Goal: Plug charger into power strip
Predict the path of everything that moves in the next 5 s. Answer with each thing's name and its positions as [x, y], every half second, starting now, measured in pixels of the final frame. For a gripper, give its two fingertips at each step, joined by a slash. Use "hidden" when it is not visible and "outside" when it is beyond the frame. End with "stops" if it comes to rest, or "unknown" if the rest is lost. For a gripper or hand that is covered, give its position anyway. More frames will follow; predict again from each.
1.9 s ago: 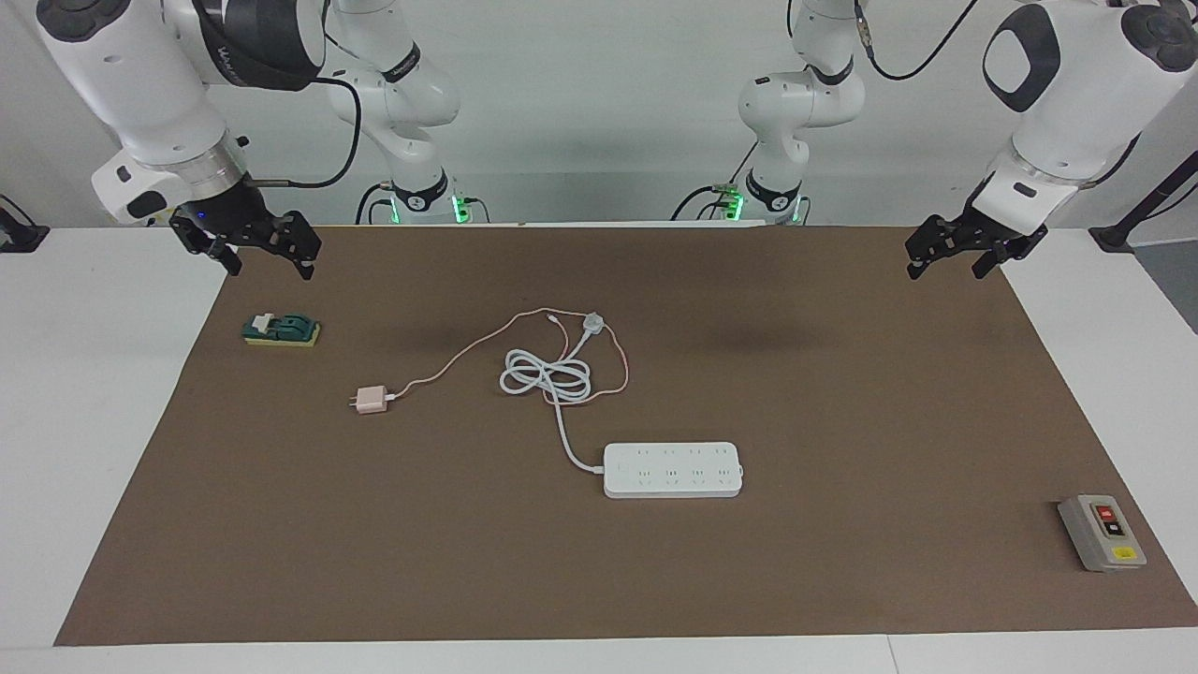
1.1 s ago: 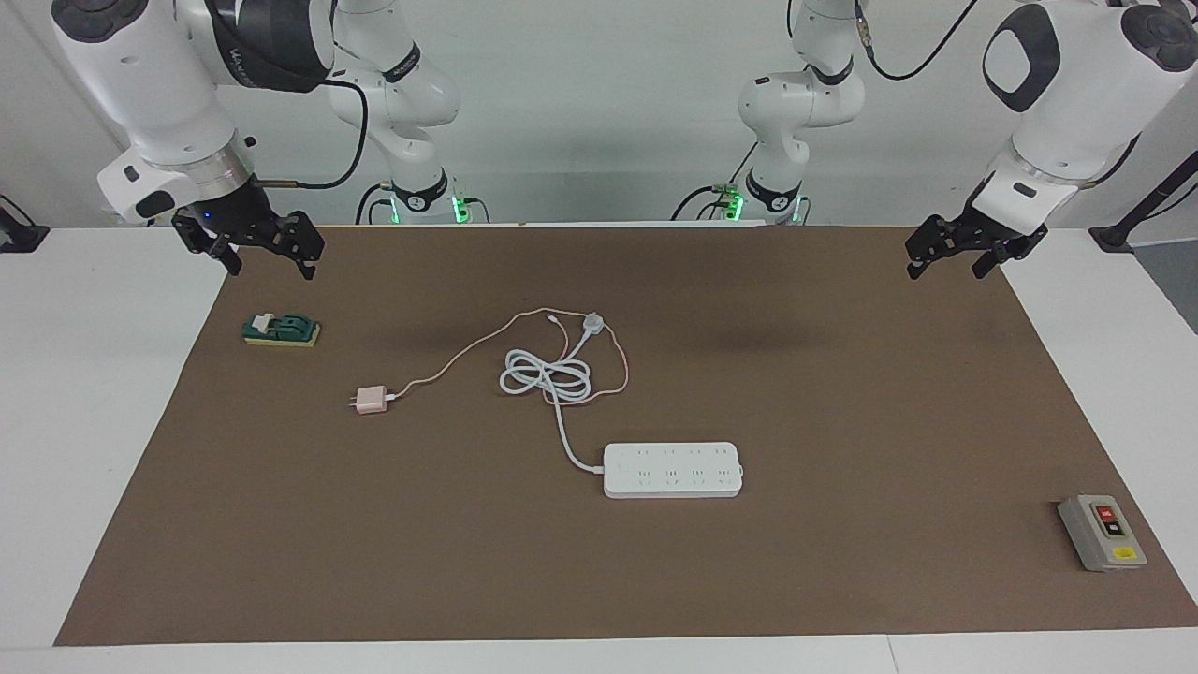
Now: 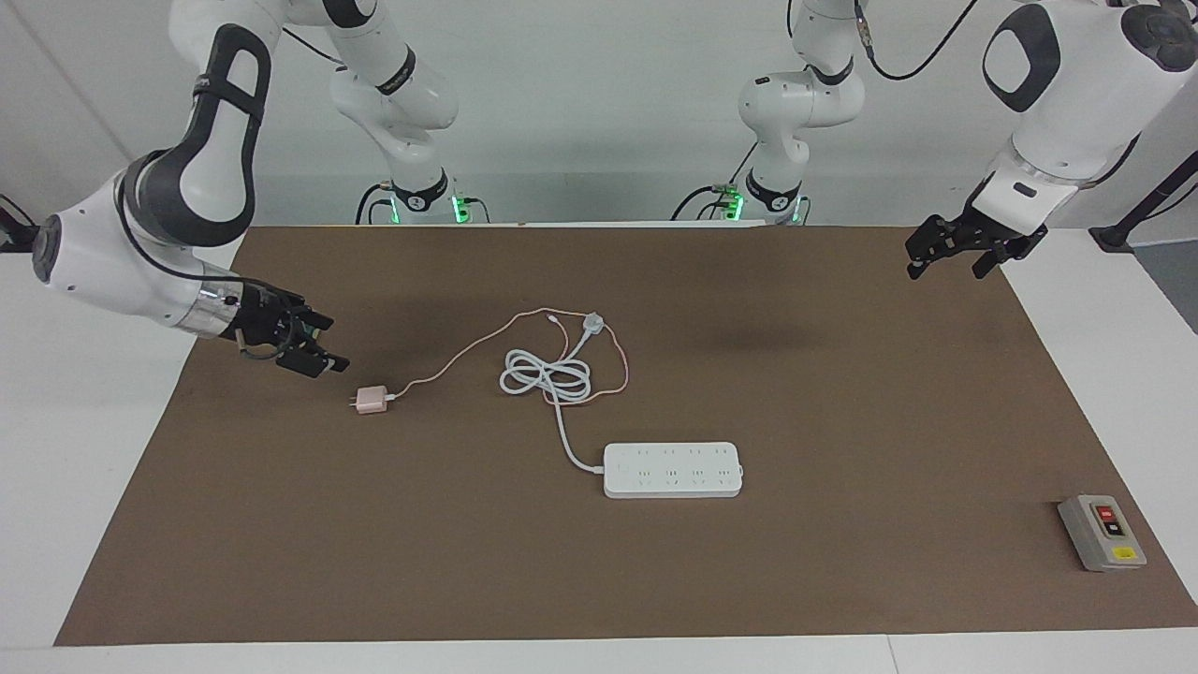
pink charger with cable: [371, 399] [371, 399] [371, 399] [371, 399] [371, 399] [371, 397] [390, 396] [468, 380] [562, 363] [638, 348] [673, 347]
robot's left gripper: [916, 273]/[976, 271] [916, 273]/[976, 271] [918, 269]/[978, 268] [913, 273]/[970, 275] [856, 289]/[897, 305] [802, 318]/[813, 345] [758, 335]/[748, 363] [722, 331]/[708, 359] [711, 331]/[699, 359] stops
robot's right gripper: [330, 327]/[345, 365] [354, 367]/[357, 411] [371, 377]/[374, 422] [369, 378]/[373, 422] [370, 380]/[374, 419] [373, 390]/[375, 412] [391, 389]/[392, 413] [467, 370]/[468, 397] [566, 356]/[569, 384] [645, 335]/[650, 362] [671, 340]/[675, 365]

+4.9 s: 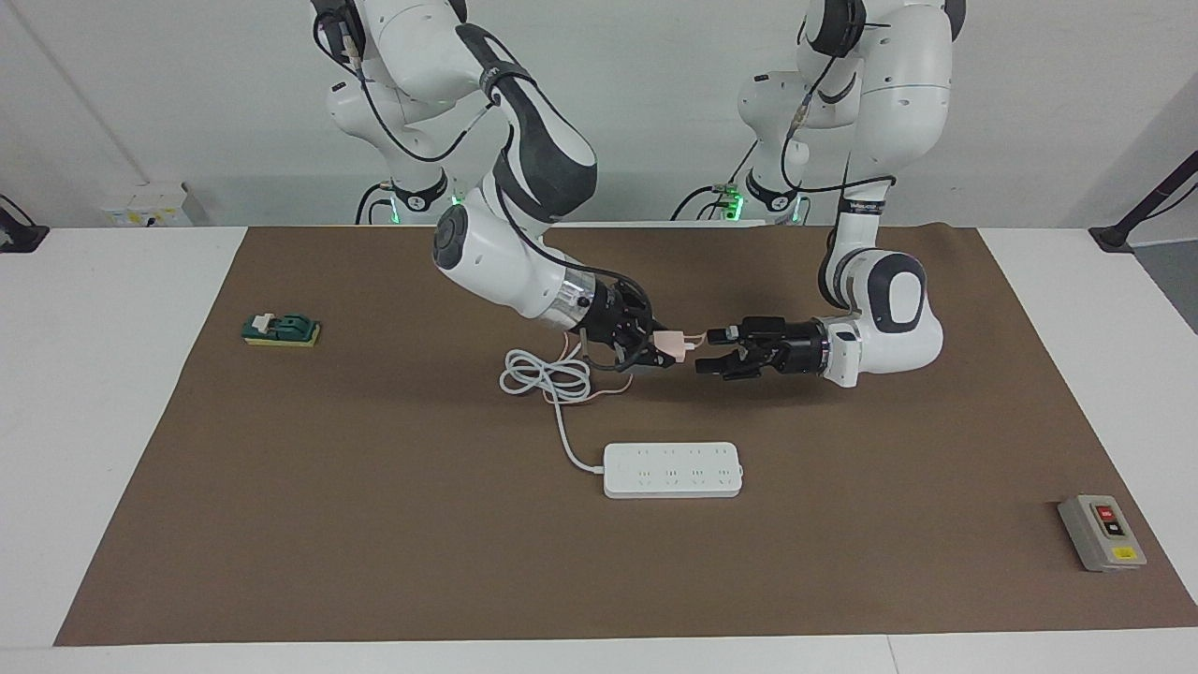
pink charger with cable: [668, 344] [683, 352] [683, 352] [683, 352] [685, 352] [686, 353] [703, 368] [758, 375] [823, 347] [853, 357] [844, 368]
robot's left gripper: [712, 339]/[700, 367] [711, 339]/[700, 366] [705, 338]/[694, 366] [692, 339]/[682, 366] [684, 346]/[678, 362] [684, 349]/[680, 359] [703, 362]/[700, 372] [752, 383]/[754, 391] [827, 340]/[841, 345] [845, 353]/[860, 351] [838, 375]/[844, 365]
robot's right gripper: [665, 337]/[670, 363] [676, 345]/[681, 370] [677, 345]/[682, 370] [678, 344]/[683, 369] [678, 344]/[683, 369] [681, 338]/[686, 370] [672, 330]/[678, 381] [593, 333]/[592, 387] [509, 337]/[519, 382] [417, 339]/[460, 360] [300, 330]/[365, 328]

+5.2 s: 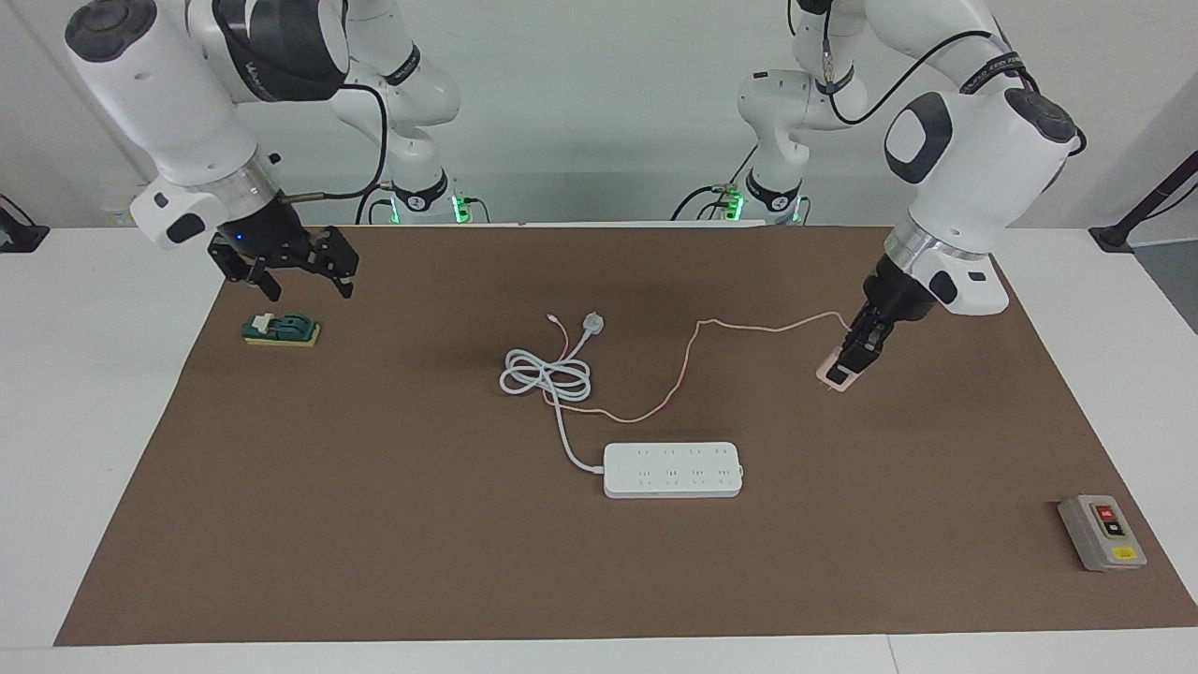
pink charger with cable: [839, 371] [834, 389] [791, 440] [774, 449] [732, 440] [727, 435] [723, 438] stops
robot's left gripper: [836, 378]/[840, 365] [838, 400]/[836, 383] [799, 454]/[794, 435] [783, 460]/[779, 442] [732, 447]/[729, 430] [734, 445]/[731, 428] [730, 447]/[727, 429] [724, 454]/[721, 436] stops
robot's right gripper: [280, 299]/[347, 296] [261, 248]/[327, 248] stops

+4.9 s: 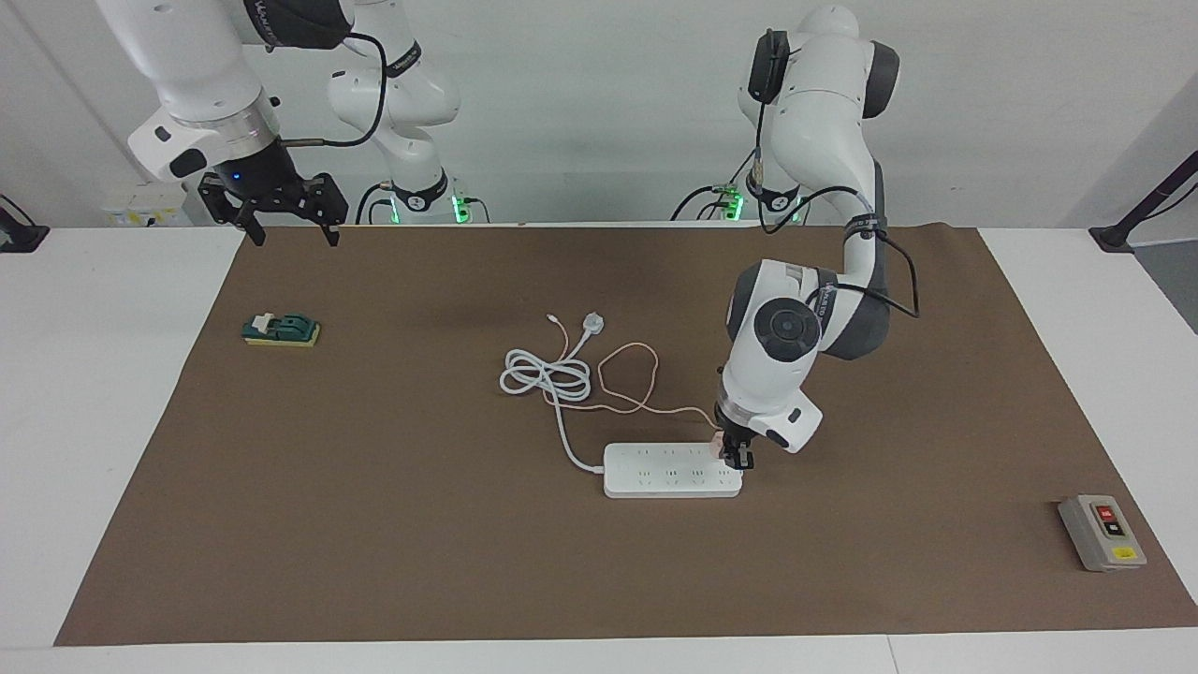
robot's left gripper: [727, 456]/[723, 438] [725, 456]/[722, 439] [723, 457]/[720, 440] [725, 465]/[719, 434] [771, 454]/[762, 402] [832, 390]/[850, 345] [912, 333]/[955, 305] [925, 264]/[979, 249] [918, 250]/[972, 238] [909, 247]/[969, 242] [904, 243]/[966, 244]

